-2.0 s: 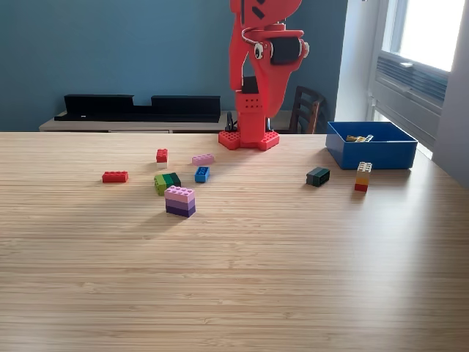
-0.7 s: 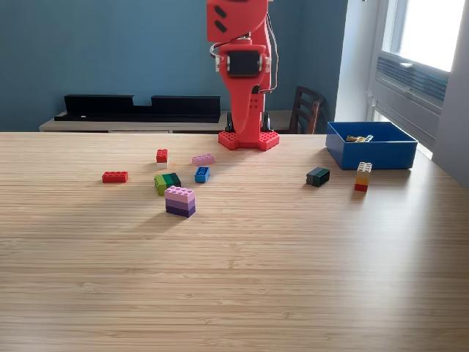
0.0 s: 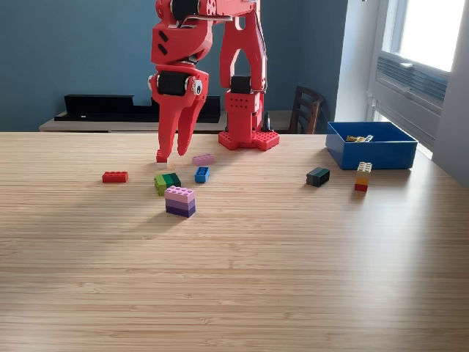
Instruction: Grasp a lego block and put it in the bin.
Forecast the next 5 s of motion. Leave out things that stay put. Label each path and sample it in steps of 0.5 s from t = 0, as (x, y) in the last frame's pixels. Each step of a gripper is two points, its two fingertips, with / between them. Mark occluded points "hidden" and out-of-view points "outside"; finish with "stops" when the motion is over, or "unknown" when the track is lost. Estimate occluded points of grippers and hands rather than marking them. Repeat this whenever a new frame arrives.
pink and purple lego stack: (180, 202) (180, 202) (180, 202) (180, 202) (180, 199) (188, 185) (252, 134) (350, 114) (349, 123) (348, 133) (347, 139)
gripper: (180, 159)/(166, 160) (177, 175)/(161, 180) (186, 190)/(172, 200) (190, 200)/(177, 211) (180, 204)/(175, 208) (183, 190)/(178, 193) (254, 138)/(254, 139) (357, 119)/(364, 120) (365, 111)/(371, 112) (365, 110)/(396, 113) (345, 125)/(346, 125)

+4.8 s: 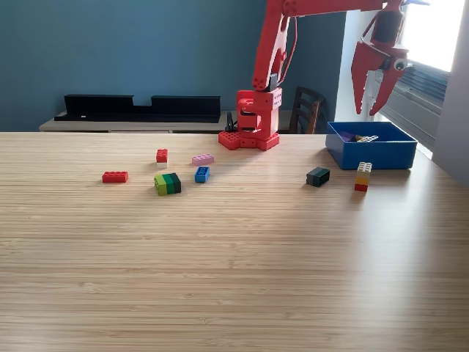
white, yellow and red lego stack: (363, 177) (363, 177) (363, 177) (363, 177) (363, 177) (363, 177) (363, 177) (363, 177) (363, 177) (364, 174) (369, 162)
gripper: (362, 116)/(367, 117) (300, 132)/(301, 133) (273, 134)/(274, 135) (272, 130)/(272, 130) (277, 125)/(278, 126) (308, 129)/(311, 130) (340, 143)/(384, 152) (346, 146)/(397, 155) (344, 175)/(389, 191) (354, 182)/(383, 193) (364, 170)/(371, 172)

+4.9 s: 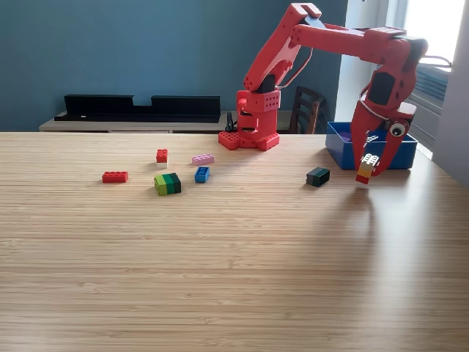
white, yellow and red lego stack: (367, 169) (375, 138) (382, 106) (380, 96) (357, 121) (345, 136) stops
gripper: (362, 174)/(369, 177) (371, 153)/(377, 155) (386, 114)/(393, 114) (369, 101)/(375, 102) (370, 101)/(401, 102) (363, 112)/(365, 112) (313, 120)/(315, 120) (308, 124)/(310, 124) (285, 127)/(286, 128) (232, 128)/(232, 129) (165, 161)/(160, 166)

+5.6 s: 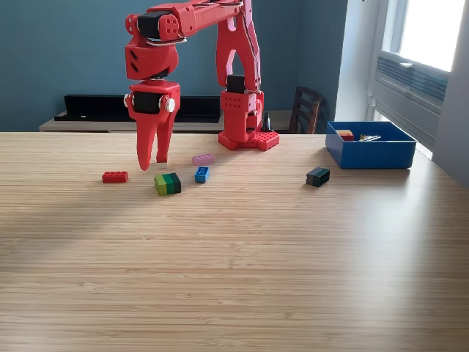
green striped lego stack: (168, 184) (168, 184) (168, 184) (168, 184) (174, 183) (210, 166) (263, 140) (316, 114) (391, 99) (377, 109) (376, 132)
gripper: (161, 163)/(146, 172) (186, 170)/(172, 179) (191, 172)/(167, 182) (183, 180)/(158, 187) (183, 185)/(159, 191) (183, 187)/(168, 190) (171, 159)/(157, 162) (275, 121)/(277, 121) (384, 107)/(400, 106) (368, 114)/(383, 115) (369, 114)/(398, 116)

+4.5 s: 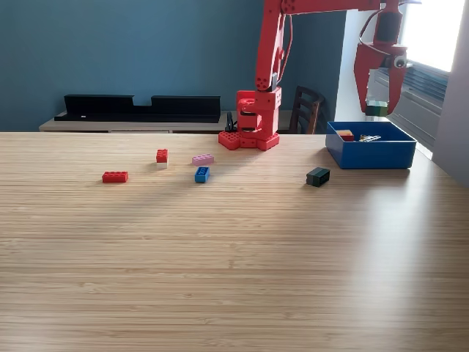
green striped lego stack: (377, 109) (376, 132) (400, 142) (398, 144) stops
gripper: (368, 114)/(383, 115) (369, 114)/(398, 116) (379, 109)/(385, 109) (347, 121)/(347, 121) (334, 125)/(334, 125) (326, 127)/(326, 127) (325, 126)/(325, 126) (234, 130)/(234, 130) (134, 137)/(134, 137) (124, 145)/(120, 145) (119, 169)/(103, 167)

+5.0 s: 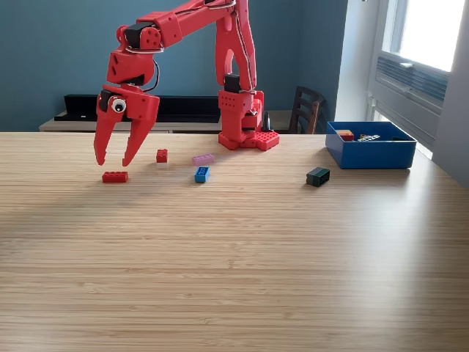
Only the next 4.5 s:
red lego brick: (115, 177) (115, 177) (115, 177) (115, 177) (115, 177) (115, 177) (116, 177) (118, 177) (119, 169) (119, 162)
gripper: (119, 169)/(103, 167) (135, 175)/(113, 172) (151, 170)/(117, 169) (130, 159)/(95, 155) (129, 159)/(95, 155) (131, 181)/(100, 181) (131, 185)/(106, 185) (130, 185)/(114, 184) (130, 185)/(114, 185) (132, 171)/(116, 171)

